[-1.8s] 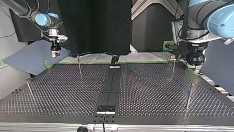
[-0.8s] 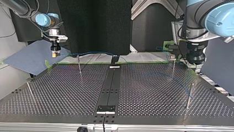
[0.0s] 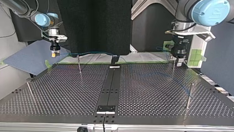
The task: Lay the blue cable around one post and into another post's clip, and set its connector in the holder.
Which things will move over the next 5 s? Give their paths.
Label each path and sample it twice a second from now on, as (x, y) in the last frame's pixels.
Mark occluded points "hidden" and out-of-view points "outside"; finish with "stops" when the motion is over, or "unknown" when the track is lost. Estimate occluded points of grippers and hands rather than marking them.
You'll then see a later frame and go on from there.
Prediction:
robot's left gripper: (176, 62) (160, 55) (148, 45) (141, 51) (133, 48) (120, 50) (105, 49) (98, 41) (96, 38) (100, 44) (111, 47)

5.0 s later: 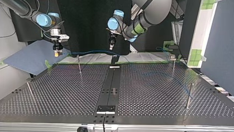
blue cable with connector: (141, 74) (141, 74) (141, 74) (141, 75) (141, 76) (141, 77) (141, 78) (141, 77) (139, 75) (138, 74) (137, 71)
robot's left gripper: (111, 47) (109, 49) (114, 52) (115, 54) (113, 56) (113, 56) (113, 57) (110, 56) (106, 55) (102, 58) (95, 51)
robot's right gripper: (59, 54) (59, 54) (59, 54) (59, 54) (59, 54) (59, 54) (59, 54) (57, 54) (50, 54) (45, 54) (46, 54)

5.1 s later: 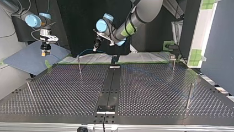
robot's left gripper: (94, 50) (93, 54) (93, 55) (97, 53) (98, 52) (100, 53) (99, 55) (100, 55) (100, 56) (100, 57) (100, 58)
robot's right gripper: (46, 54) (46, 52) (45, 53) (44, 50) (47, 49) stops

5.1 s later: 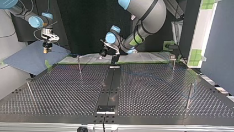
robot's left gripper: (101, 59) (101, 57) (100, 60) (100, 62) (100, 63) (97, 60) (94, 57) (89, 53) (89, 48) (93, 47) (93, 50)
robot's right gripper: (47, 51) (48, 51) (48, 52) (48, 52) (50, 51) (50, 52) (50, 52) (51, 52) (53, 52) stops

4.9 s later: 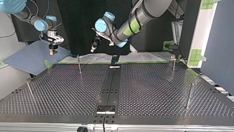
robot's left gripper: (92, 49) (95, 48) (96, 49) (96, 49) (96, 49) (96, 49) (97, 47) (102, 51) (108, 57) (115, 61) (121, 60)

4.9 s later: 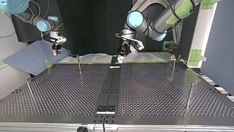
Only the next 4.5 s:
blue cable with connector: (137, 74) (137, 74) (137, 74) (137, 74) (137, 73) (136, 74) (135, 74) (132, 73) (129, 70) (127, 69)
robot's left gripper: (119, 61) (125, 55) (128, 47) (131, 40) (134, 32) stops
robot's right gripper: (57, 53) (57, 53) (57, 54) (56, 55) (54, 58) (51, 61) (45, 64) (35, 68) (23, 69) (20, 70)

